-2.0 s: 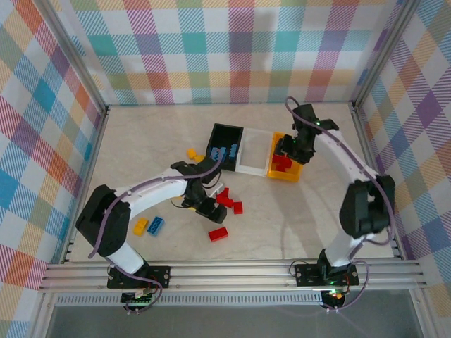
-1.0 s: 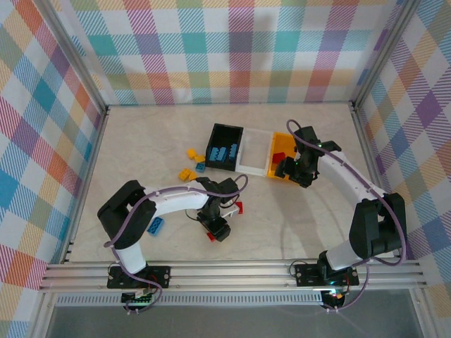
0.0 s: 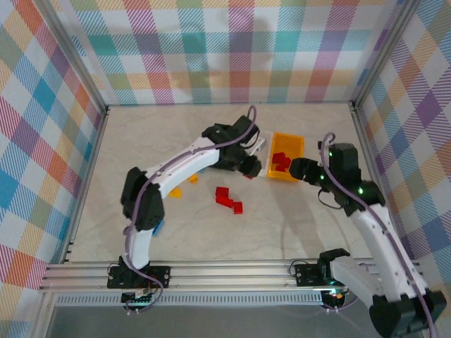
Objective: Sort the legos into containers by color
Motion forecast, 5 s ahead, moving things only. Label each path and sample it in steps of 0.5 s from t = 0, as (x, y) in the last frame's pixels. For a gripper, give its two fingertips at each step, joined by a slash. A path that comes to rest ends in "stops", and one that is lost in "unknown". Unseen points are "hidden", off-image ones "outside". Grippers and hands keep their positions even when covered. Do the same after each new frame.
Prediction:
long red lego brick: (249, 173) hidden (281, 150) (281, 150) (281, 150) (281, 150) hidden hidden hidden hidden (283, 150)
small red lego brick: (238, 208) (238, 208) (238, 208) (238, 208) (238, 208) (238, 208) hidden hidden hidden (278, 158) hidden
robot's left gripper: (249, 169)/(256, 173) (277, 151)/(285, 152) (279, 146)/(296, 148) (217, 147)/(240, 149) (173, 197)/(198, 196) (162, 203)/(187, 198) (154, 207)/(180, 201) (164, 207)/(190, 200) (188, 204)/(214, 205) (181, 205)/(208, 204) (164, 209)/(189, 201)
robot's right gripper: (293, 165)/(310, 169) (288, 173)/(305, 175) (291, 178)/(308, 180) (270, 182)/(284, 186) (233, 209)/(248, 206) (231, 209)/(246, 204) (237, 208)/(245, 206) (261, 183)/(269, 183) (279, 156)/(288, 158) (267, 155)/(282, 156) (225, 202)/(244, 198)

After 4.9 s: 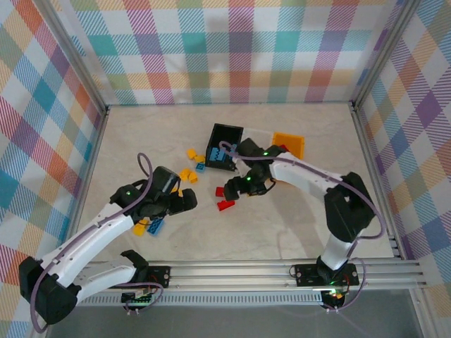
long red lego brick: (226, 204) (226, 204) (226, 204) (239, 188) (272, 166) (285, 158) stops
robot's left gripper: (165, 209)/(191, 201) (155, 217)/(180, 207) (151, 222)/(176, 211) (152, 222)/(177, 211) (173, 202)/(200, 199) (202, 192)/(227, 197) (209, 192)/(233, 197) (214, 192)/(234, 196) (214, 193)/(228, 196) (215, 193)/(226, 195) (223, 188)/(234, 189)
robot's right gripper: (229, 199)/(247, 195) (214, 204)/(235, 196) (218, 208)/(234, 200) (223, 203)/(236, 196) (276, 154)/(291, 155) (277, 152)/(295, 154) (273, 155)/(293, 158) (269, 191)/(288, 194) (270, 189)/(288, 192) (271, 190)/(289, 194) (274, 176)/(292, 181)

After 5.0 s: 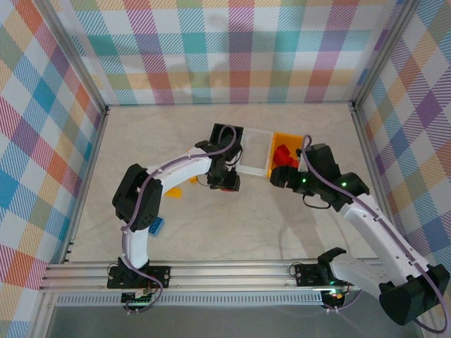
long yellow lego brick: (173, 192) hidden (173, 192) (173, 192) (173, 192) (173, 192) (172, 193) (171, 196) (194, 176) (233, 141) (251, 147)
robot's left gripper: (223, 188)/(234, 190) (268, 150)/(278, 147) (282, 149)/(296, 143) (251, 148)/(270, 144) (170, 186)/(191, 182) (163, 199)/(182, 191) (165, 202)/(179, 189) (167, 201)/(174, 194) (170, 192)/(176, 187) (229, 140)/(236, 136) (254, 146)/(262, 141)
robot's right gripper: (274, 176)/(291, 181) (280, 153)/(298, 159) (280, 154)/(299, 160) (268, 153)/(286, 159) (229, 163)/(245, 167) (224, 167)/(240, 170) (225, 169)/(242, 172) (225, 169)/(242, 172) (233, 167)/(249, 171) (259, 158)/(275, 164) (263, 160)/(279, 167)

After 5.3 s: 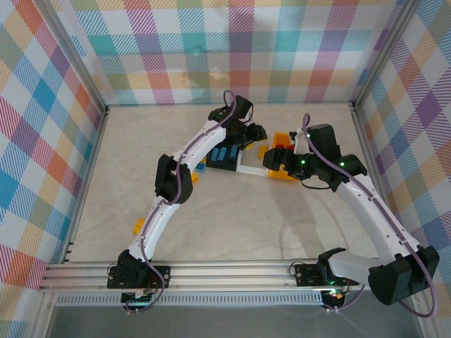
small yellow lego brick: (193, 177) (193, 177) (193, 177) (193, 177) (193, 177) (193, 177) hidden (247, 156) stops
long blue lego brick: hidden (156, 225) (156, 225) (156, 225) (156, 225) (156, 225) (156, 225) (156, 225) (156, 225) (161, 225) (171, 221)
robot's left gripper: (252, 145)/(263, 140) (170, 154)/(182, 146) (144, 204)/(162, 194) (144, 212)/(163, 200) (145, 214)/(163, 202) (143, 218)/(162, 206) (144, 218)/(162, 207) (144, 227)/(163, 216) (145, 227)/(165, 218) (153, 225)/(171, 221) (170, 223)/(179, 221)
robot's right gripper: (263, 161)/(279, 167) (221, 171)/(237, 171) (186, 182)/(203, 178) (190, 182)/(205, 176) (190, 182)/(202, 175) (189, 178)/(196, 174) (195, 173)/(202, 170) (244, 151)/(252, 150) (239, 152)/(251, 152) (244, 153)/(257, 152) (244, 155)/(257, 154)

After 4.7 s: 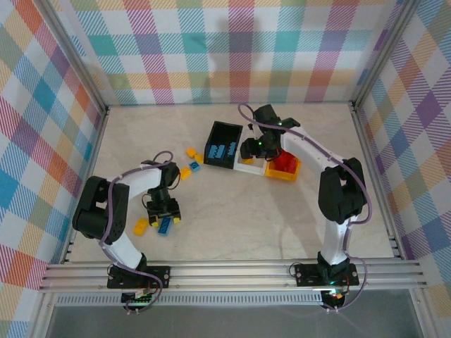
yellow lego brick: (184, 173) (184, 173) (184, 173) (184, 173) (184, 173) (184, 173) (184, 173) (184, 174) (187, 172) (204, 161) (221, 150)
long blue lego brick: (165, 225) (175, 219) (202, 172) (224, 146) (228, 149) stops
robot's left gripper: (159, 225)/(174, 222) (171, 222)/(178, 221) (200, 158)/(206, 156) (222, 142)/(230, 139) (209, 142)/(225, 138) (175, 175)/(194, 177) (175, 175)/(193, 180) (175, 171)/(192, 175) (179, 174)/(192, 177) (179, 182)/(185, 183) (210, 153)/(216, 151)
robot's right gripper: (244, 155)/(257, 155) (245, 153)/(258, 152) (256, 156)/(274, 155) (261, 158)/(282, 155) (254, 164)/(275, 163) (245, 166)/(264, 164) (241, 172)/(260, 170) (239, 170)/(259, 168) (238, 170)/(258, 169) (237, 172)/(257, 170) (261, 156)/(283, 158)

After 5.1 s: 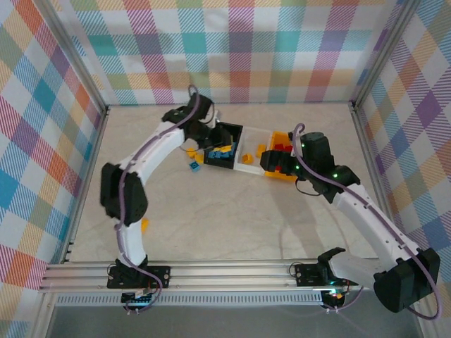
yellow lego brick: (225, 148) (252, 146) (257, 154) (257, 154) hidden hidden hidden hidden hidden hidden hidden
long yellow lego brick: (141, 227) hidden (141, 227) (141, 227) (141, 227) (142, 227) (144, 229) (147, 231) (148, 230) (151, 227) (158, 221)
robot's left gripper: (224, 147)/(230, 145) (248, 145)/(257, 142) (241, 146)/(255, 143) (163, 164)/(180, 155) (130, 212)/(149, 194) (132, 223)/(149, 203) (136, 228)/(153, 208) (149, 241)/(165, 222) (141, 238)/(158, 220) (144, 231)/(157, 220) (150, 227)/(156, 222)
robot's right gripper: (263, 158)/(285, 160) (270, 168)/(292, 171) (265, 171)/(287, 174) (228, 174)/(247, 172) (213, 192)/(232, 187) (220, 196)/(239, 190) (224, 198)/(243, 191) (223, 197)/(242, 190) (222, 196)/(242, 190) (222, 195)/(242, 190) (225, 193)/(245, 188)

